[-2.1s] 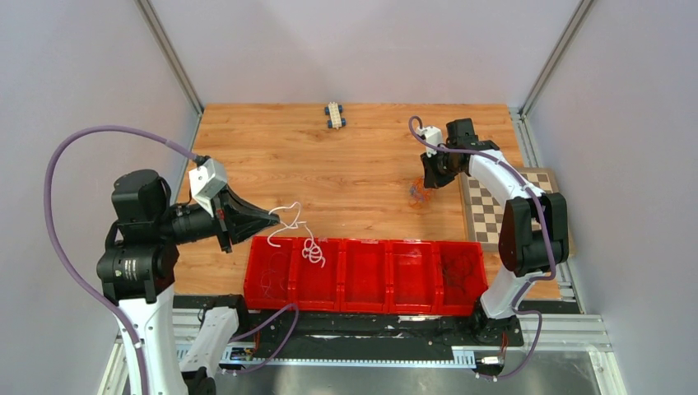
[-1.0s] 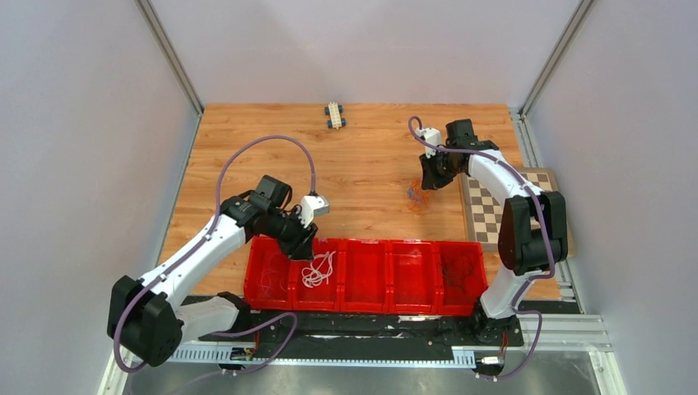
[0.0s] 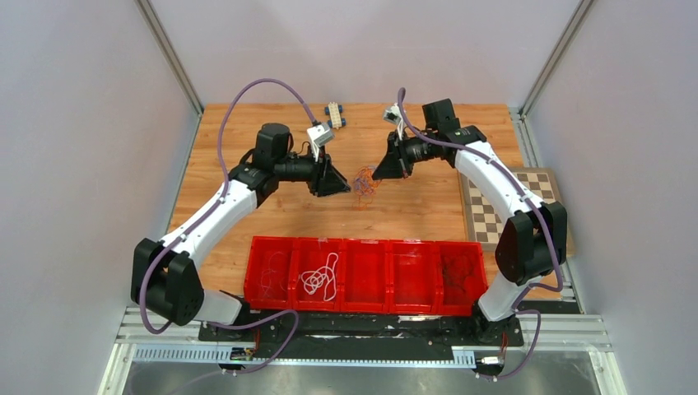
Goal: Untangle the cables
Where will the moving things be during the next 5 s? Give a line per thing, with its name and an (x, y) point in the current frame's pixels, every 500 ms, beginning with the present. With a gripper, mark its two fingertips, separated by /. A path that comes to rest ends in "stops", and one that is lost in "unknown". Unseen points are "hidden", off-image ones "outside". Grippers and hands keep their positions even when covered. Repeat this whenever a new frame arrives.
thin orange cable: (365, 184) (363, 180) (362, 180) (367, 176) (398, 157) (447, 141) (391, 153) (374, 156) (381, 151) (404, 148) (382, 162)
thin orange cable: (368, 182) (365, 178) (364, 178) (369, 173) (400, 155) (448, 140) (393, 151) (375, 154) (384, 146) (446, 128) (462, 131)
thin blue cable: (361, 183) (359, 179) (358, 180) (364, 175) (397, 154) (444, 138) (388, 148) (369, 153) (380, 144) (442, 125) (460, 130)
robot's left gripper: (348, 182)/(352, 189) (345, 190)/(350, 200) (351, 185)/(353, 190) (354, 185)/(354, 185) (330, 183)/(330, 183) (276, 196)/(276, 196) (326, 190)/(337, 208) (359, 177)/(372, 194) (367, 188)/(367, 188) (309, 208)/(309, 208) (267, 221)/(267, 221)
robot's right gripper: (373, 176)/(373, 176) (370, 173)/(370, 173) (369, 173)/(369, 172) (369, 171)/(369, 171) (402, 153)/(402, 153) (455, 139)/(455, 139) (401, 146)/(401, 146) (383, 151)/(383, 151) (394, 143)/(394, 143) (456, 126)/(457, 126) (476, 125)/(477, 126)

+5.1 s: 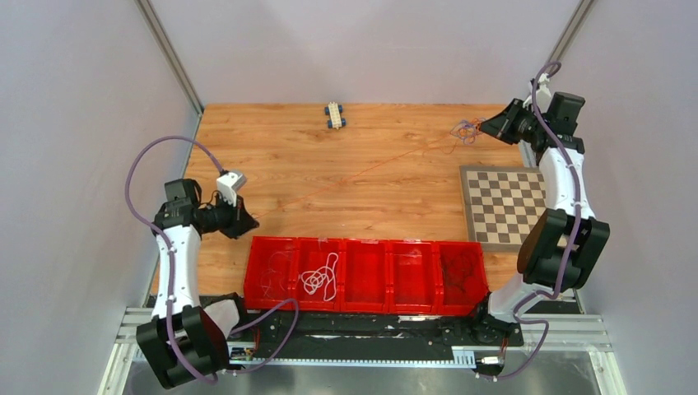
thin orange cable: (376, 166) (339, 187) (266, 206) (281, 194) (296, 159) (314, 151) (345, 202) (368, 247) (371, 266) (368, 281) (367, 285)
thin orange cable: (467, 132) (488, 127) (505, 119) (479, 134) (457, 146) (450, 153) (448, 156) (447, 158) (446, 162) (445, 167) (423, 178)
thin blue cable: (465, 131) (485, 125) (506, 113) (477, 132) (454, 142) (448, 148) (446, 151) (444, 154) (443, 160) (441, 166) (418, 177)
robot's left gripper: (258, 223)/(258, 223) (231, 229)/(231, 229) (203, 233)/(203, 233) (219, 198)/(219, 198) (258, 134)/(258, 134) (277, 101)/(277, 101) (306, 145)/(306, 145) (354, 190)/(354, 190) (358, 256)/(358, 256) (354, 270)/(354, 270) (348, 223)/(352, 252)
robot's right gripper: (479, 126)/(480, 126) (500, 122)/(501, 122) (522, 113)/(523, 113) (494, 131)/(494, 132) (467, 138)/(468, 138) (463, 146)/(464, 146) (460, 147)/(461, 148) (460, 150)/(460, 150) (457, 157)/(458, 157) (456, 164)/(457, 164) (438, 167)/(438, 167)

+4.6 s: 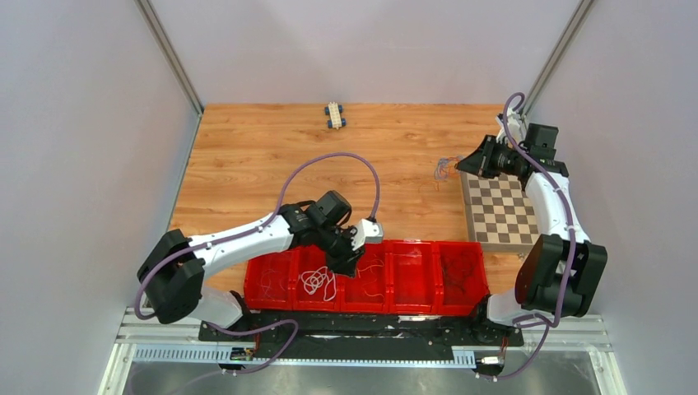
thin orange cable: (444, 169) (415, 181) (386, 192) (378, 196) (389, 188) (410, 173) (412, 173) (386, 193) (381, 198) (373, 197) (370, 194)
thin blue cable: (441, 168) (410, 180) (380, 192) (374, 193) (377, 185) (399, 172) (403, 174) (377, 197) (371, 202) (370, 194) (370, 188)
robot's left gripper: (355, 271)/(355, 276) (344, 192)/(350, 222) (359, 187)/(362, 209) (369, 194)/(371, 204) (363, 194)/(363, 194) (320, 180)/(320, 180) (333, 174)/(340, 193) (368, 185)/(369, 199) (371, 193)/(372, 205) (367, 198)/(367, 198) (365, 188)/(365, 188)
robot's right gripper: (455, 165)/(456, 165) (424, 171)/(424, 171) (392, 183)/(392, 182) (384, 185)/(384, 184) (392, 176)/(392, 176) (434, 155)/(434, 154) (416, 162)/(416, 162) (388, 188)/(388, 187) (386, 191)/(387, 190) (388, 192)/(392, 176) (391, 187)/(396, 177)

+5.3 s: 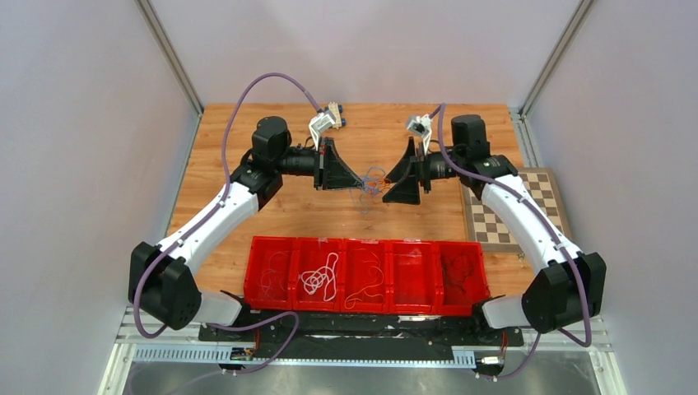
thin orange cable: (372, 192) (392, 185) (435, 167) (453, 167) (456, 162) (419, 197) (367, 262) (362, 276) stops
thin blue cable: (371, 185) (364, 178) (351, 157) (316, 156) (243, 166) (241, 196) (257, 207) (265, 207) (295, 205) (345, 212) (378, 242)
robot's left gripper: (364, 185)/(364, 185) (358, 179)/(358, 179) (290, 148)/(290, 148) (251, 145)/(251, 145) (221, 169)/(221, 169) (237, 190)/(237, 190) (241, 196)/(241, 196) (244, 197)/(244, 197) (288, 185)/(288, 185) (338, 182)/(338, 182) (386, 225)/(386, 225)
robot's right gripper: (382, 198)/(383, 181) (381, 191)/(381, 191) (440, 172)/(440, 171) (458, 168)/(459, 168) (466, 159)/(466, 159) (430, 184)/(430, 183) (376, 251)/(376, 250) (367, 263)/(367, 256) (369, 238)/(372, 206) (417, 172)/(440, 156) (435, 168)/(459, 162)

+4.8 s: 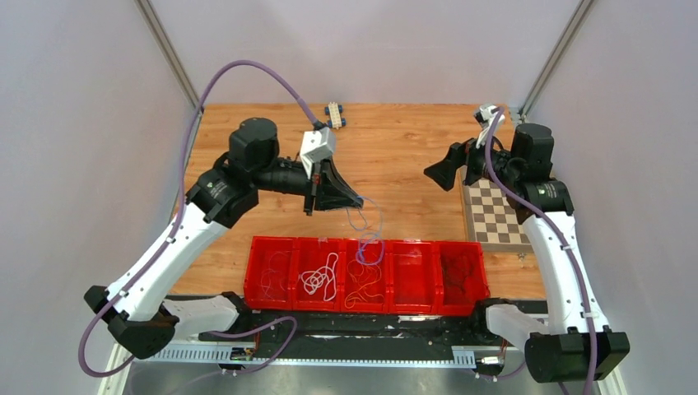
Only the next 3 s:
thin blue cable: (366, 235) (392, 250) (407, 257) (404, 267) (409, 280) stops
robot's left gripper: (364, 204)/(364, 204) (400, 225)/(400, 225) (407, 234)/(407, 234) (404, 253)/(404, 253) (411, 268)/(411, 268) (403, 233)/(407, 251) (297, 134)/(315, 144)
robot's right gripper: (425, 170)/(449, 157) (443, 171)/(466, 167) (441, 176)/(463, 172) (440, 176)/(461, 173) (441, 176)/(462, 173) (442, 173)/(463, 170) (449, 169)/(474, 161)

